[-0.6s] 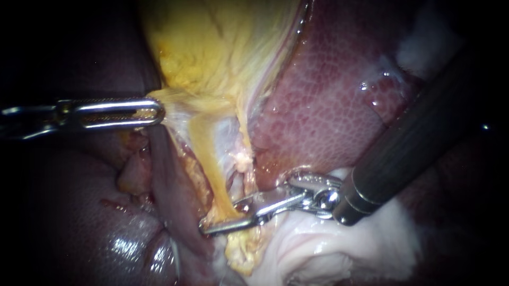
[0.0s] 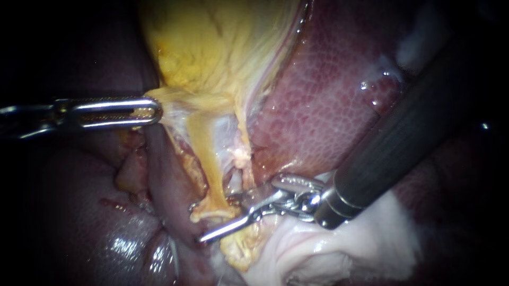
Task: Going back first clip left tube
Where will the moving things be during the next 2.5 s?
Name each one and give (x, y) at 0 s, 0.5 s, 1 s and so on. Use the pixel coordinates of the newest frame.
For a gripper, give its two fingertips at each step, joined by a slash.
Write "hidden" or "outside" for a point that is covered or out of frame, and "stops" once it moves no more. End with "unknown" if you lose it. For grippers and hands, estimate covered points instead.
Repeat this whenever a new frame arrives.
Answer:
white surgical clip: (212, 215) (217, 212) (222, 210) (227, 214) (233, 218) (238, 223)
yellow gallbladder with duct: (220, 69) (220, 68) (220, 68) (227, 70) (236, 72) (244, 75)
left gripper: (161, 109)/(160, 114) (160, 110)/(158, 114) (158, 110)/(156, 115) (176, 119)/(173, 124) (199, 130)/(195, 135) (222, 141)/(217, 146)
right gripper: (200, 240)/(204, 209) (220, 228)/(217, 194) (240, 215)/(231, 180) (264, 208)/(253, 170) (289, 202)/(276, 160) (313, 196)/(300, 151)

